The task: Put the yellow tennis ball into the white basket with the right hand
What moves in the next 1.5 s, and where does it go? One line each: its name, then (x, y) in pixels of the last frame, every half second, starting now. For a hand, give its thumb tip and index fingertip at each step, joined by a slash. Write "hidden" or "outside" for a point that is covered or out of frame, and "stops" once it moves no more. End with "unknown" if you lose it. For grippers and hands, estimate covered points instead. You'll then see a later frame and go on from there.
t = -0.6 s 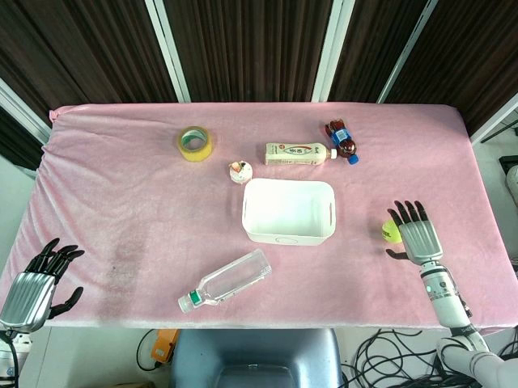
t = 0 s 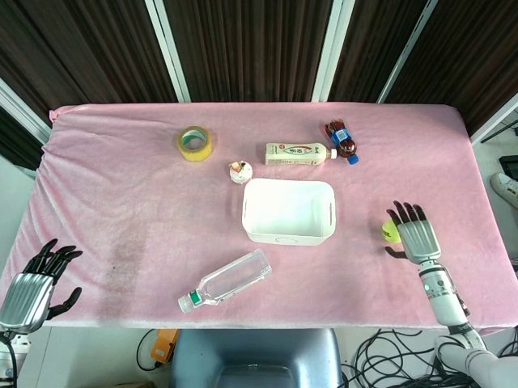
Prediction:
yellow tennis ball: (393, 232) (397, 227) (379, 216) (334, 216)
right hand: (385, 247)/(387, 210) (389, 235)/(392, 212) (369, 225)/(373, 201) (339, 226)/(343, 187)

